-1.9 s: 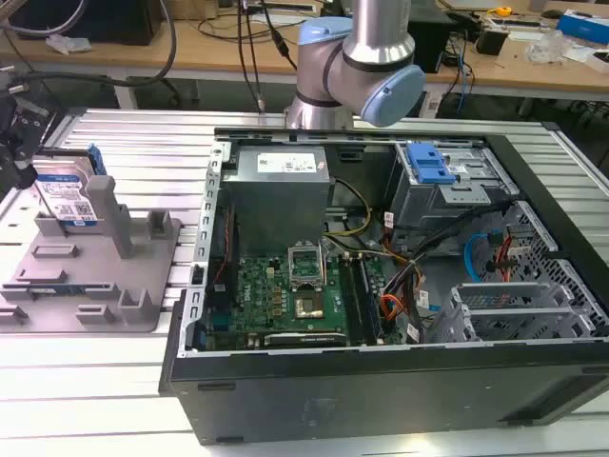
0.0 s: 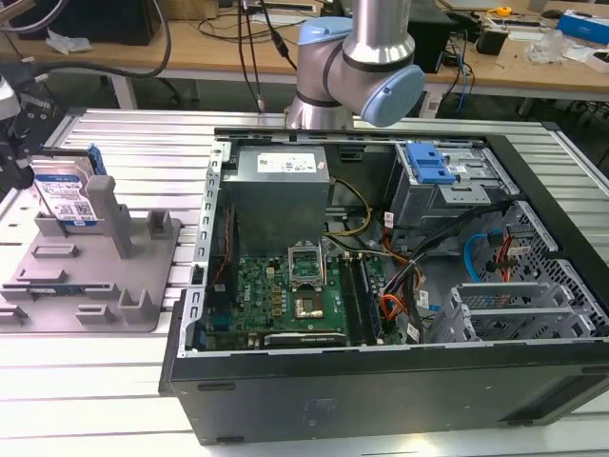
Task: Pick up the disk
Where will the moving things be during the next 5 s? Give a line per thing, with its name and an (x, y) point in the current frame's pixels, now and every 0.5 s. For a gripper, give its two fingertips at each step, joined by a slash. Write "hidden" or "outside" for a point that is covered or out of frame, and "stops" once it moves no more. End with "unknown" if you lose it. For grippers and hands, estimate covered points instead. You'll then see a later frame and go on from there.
gripper: (29, 184)/(23, 188) (30, 184)/(19, 189) (37, 181)/(10, 192) (47, 177)/(0, 195) (46, 176)/(0, 196) (45, 175)/(1, 198) (43, 174)/(3, 200) (42, 174)/(6, 201) (42, 170)/(11, 197) (45, 165)/(17, 190) (47, 160)/(23, 183)

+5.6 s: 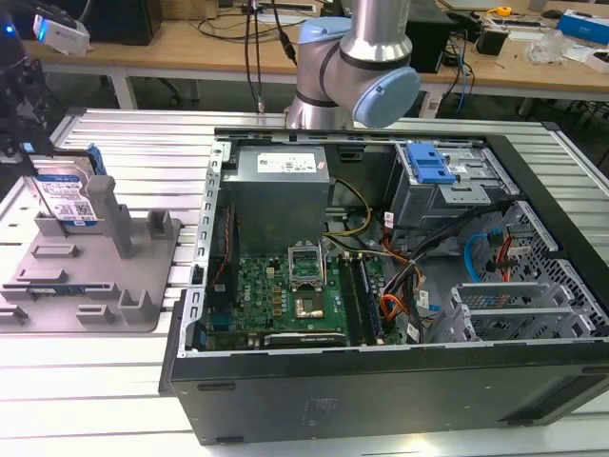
gripper: (50, 153)/(30, 175) (57, 138)/(39, 160) (57, 129)/(40, 151) (44, 128)/(26, 149) (37, 131)/(19, 153) (37, 131)/(19, 153) (38, 134)/(20, 155) (39, 137)/(22, 158) (39, 140)/(24, 161) (40, 144)/(25, 165) (40, 147)/(26, 168)

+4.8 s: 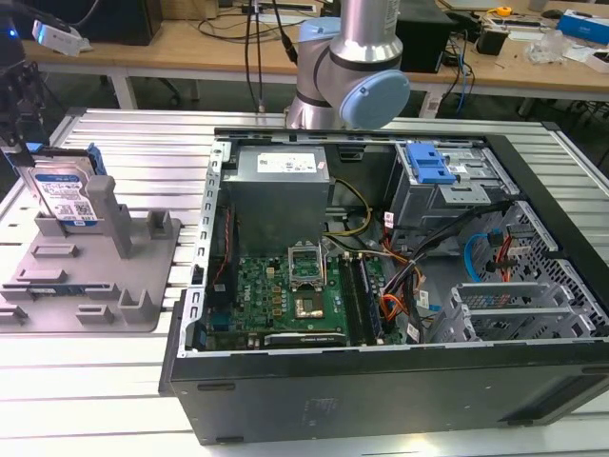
gripper: (40, 146)/(26, 167) (41, 148)/(27, 169) (42, 151)/(28, 172) (43, 153)/(29, 174) (44, 155)/(32, 175) (45, 155)/(33, 175) (45, 155)/(33, 175) (45, 155)/(33, 175) (43, 158)/(34, 175) (42, 161)/(34, 176) (40, 164)/(34, 176)

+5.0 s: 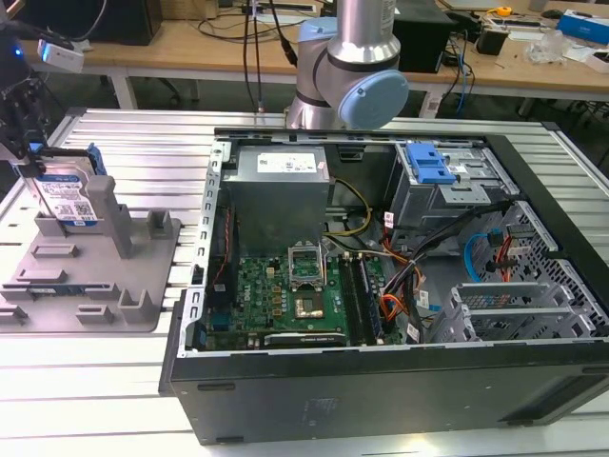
hard disk in blue caddy: (69, 189) (68, 190) (68, 190) (68, 190) (68, 190) (67, 189) (66, 187) (65, 185) (62, 179) (48, 155) (35, 134)
gripper: (40, 164)/(34, 176) (40, 164)/(35, 177) (40, 165)/(35, 178) (40, 166)/(35, 178) (40, 167)/(35, 179) (39, 165)/(34, 177) (38, 162)/(33, 175) (36, 160)/(32, 173) (32, 154)/(28, 167) (15, 125)/(11, 137) (5, 98)/(2, 110)

